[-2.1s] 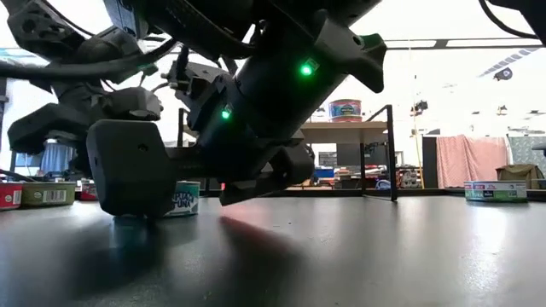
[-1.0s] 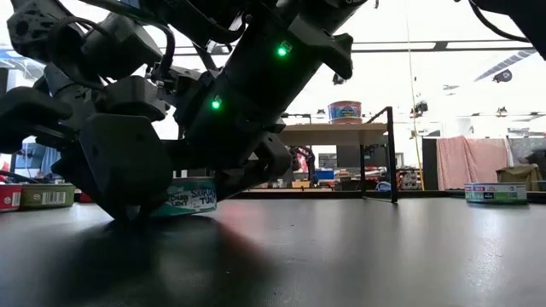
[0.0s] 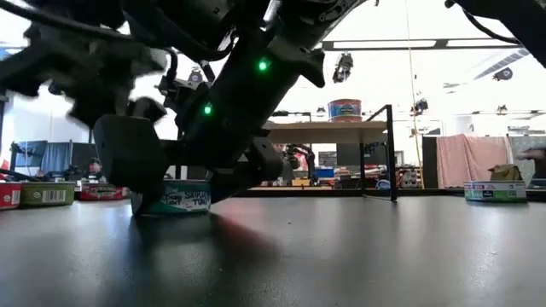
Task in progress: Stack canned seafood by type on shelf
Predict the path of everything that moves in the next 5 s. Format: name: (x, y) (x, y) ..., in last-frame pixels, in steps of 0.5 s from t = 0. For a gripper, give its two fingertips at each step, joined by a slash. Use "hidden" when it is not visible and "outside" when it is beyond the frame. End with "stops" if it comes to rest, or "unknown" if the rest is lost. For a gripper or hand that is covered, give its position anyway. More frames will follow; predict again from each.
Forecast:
teal skipjack tuna can: (171, 198) (212, 67) (240, 73) (265, 79) (277, 89) (276, 94) (271, 97) (266, 102) (263, 107) (260, 112) (259, 115)
left gripper: (94, 130)/(102, 127) (173, 54)/(178, 49) (173, 48)/(178, 43) (178, 46)/(183, 42) (189, 57)/(194, 53) (195, 59)/(199, 55) (200, 59)/(204, 55) (204, 57)/(208, 53) (203, 49)/(207, 45) (203, 41)/(206, 37) (210, 43)/(214, 38)
right gripper: (136, 215)/(206, 203) (182, 72)/(239, 80) (217, 77)/(262, 82) (249, 83)/(283, 85) (261, 92)/(293, 94) (260, 97)/(291, 100) (256, 101)/(286, 103) (252, 105)/(282, 108) (248, 111)/(279, 113) (244, 116)/(276, 118) (242, 119)/(275, 121)

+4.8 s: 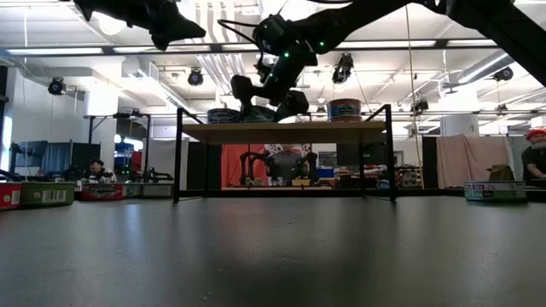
left gripper: (202, 37)/(206, 32) (222, 52)/(226, 47) (244, 80)/(249, 76) (250, 100)/(255, 97) (251, 106)/(255, 103) (251, 109)/(255, 105) (251, 111)/(256, 107) (250, 111)/(254, 108) (248, 111)/(252, 108) (243, 100)/(248, 96) (232, 39)/(237, 35)
right gripper: (241, 119)/(275, 121) (243, 119)/(276, 121) (244, 119)/(277, 121) (246, 119)/(278, 121) (248, 119)/(279, 120) (248, 119)/(279, 120) (248, 119)/(279, 121) (251, 120)/(281, 121) (255, 121)/(283, 122) (257, 118)/(284, 119) (254, 102)/(278, 105)

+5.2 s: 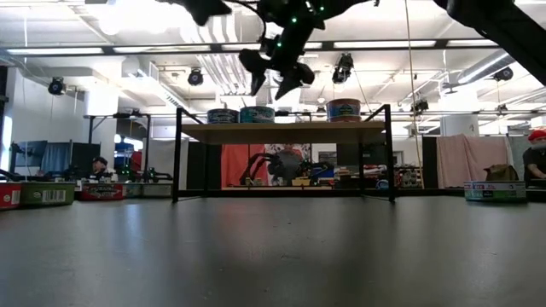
olive green can: (47, 194) (47, 194) (47, 194) (47, 194) (47, 194) (47, 194) (47, 194) (47, 194) (47, 194) (22, 196) (18, 198)
red seafood can: (102, 192) (102, 192) (102, 192) (102, 192) (102, 192) (102, 192) (102, 192) (102, 192) (86, 193) (48, 194) hidden
teal and white can: (125, 190) (125, 190) (125, 190) (125, 190) (125, 190) (125, 190) (125, 190) (125, 190) (111, 191) (84, 192) (74, 195)
left gripper: (228, 14)/(232, 10) (194, 13)/(199, 8) (178, 10)/(184, 6) (170, 10)/(176, 6) (163, 53)/(169, 49) (141, 102)/(146, 99) (128, 143)/(133, 141) (130, 188)/(135, 187) (110, 189)/(116, 188) (76, 189)/(82, 188) (61, 188)/(68, 186)
right gripper: (253, 96)/(276, 100) (252, 101)/(267, 104) (258, 110)/(267, 110) (260, 111)/(267, 112) (252, 89)/(260, 90) (242, 61)/(250, 62) (246, 48)/(252, 50) (256, 41)/(261, 43) (268, 44)/(273, 45) (288, 25)/(293, 27) outside

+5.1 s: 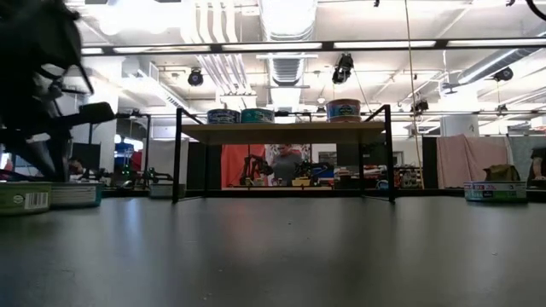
green albacore tuna can: (167, 191) (167, 191) (167, 191) (167, 191) (167, 191) (167, 191) (161, 191) (127, 193) (114, 195) (103, 196) (95, 196)
left gripper: (60, 188)/(67, 186) outside outside outside (143, 92)/(148, 90) (162, 145)/(166, 143) (162, 175)/(166, 173) (125, 185)/(131, 183) (108, 189)/(115, 187) (94, 182)/(100, 179) (78, 182)/(85, 180)

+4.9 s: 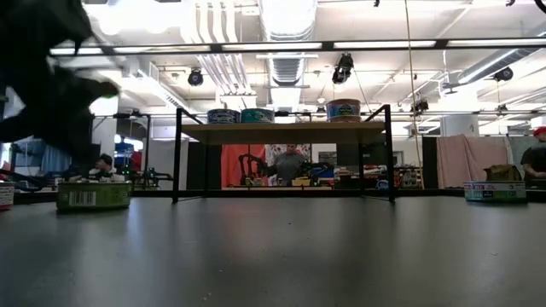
green albacore tuna can: (94, 196) (99, 196) (176, 196) (259, 197) (342, 197) (342, 197) (299, 198) (229, 202) (247, 204) (256, 206) (247, 206)
left gripper: (83, 177)/(90, 174) (66, 199)/(74, 196) (79, 204)/(87, 201) (95, 209)/(103, 205) (111, 213)/(118, 209) (112, 214)/(118, 209) (111, 215)/(118, 210) (119, 214)/(126, 209) (188, 199)/(195, 195) (229, 188)/(237, 184) (215, 185)/(223, 180)
right gripper: outside outside outside outside (428, 143)/(436, 143) (395, 178)/(403, 178) (369, 181)/(377, 182) (299, 179)/(308, 181) (303, 182)/(314, 184) (298, 191)/(311, 193) (275, 211)/(291, 216)

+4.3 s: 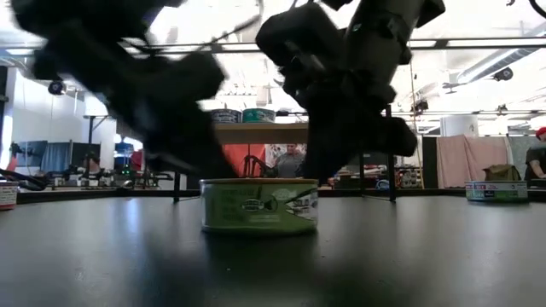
green albacore tuna can: (259, 206) (250, 206) (241, 206) (233, 205) (228, 203) (220, 201) stops
left gripper: (234, 189)/(241, 185) (219, 186)/(227, 181) (205, 183)/(213, 178) (196, 173)/(204, 168) (191, 146)/(198, 141) (127, 150)/(134, 145) (105, 148)/(112, 141) (97, 165)/(106, 155) (102, 149)/(111, 143) (93, 153)/(100, 148) (96, 167)/(102, 160)
right gripper: (305, 184)/(317, 186) (283, 204)/(297, 208) (260, 224)/(277, 231) (235, 232)/(252, 242) (225, 180)/(237, 188) (303, 88)/(317, 98) (278, 94)/(307, 111) (253, 80)/(289, 111) (241, 68)/(278, 106) (381, 47)/(397, 74) (411, 165)/(425, 171)

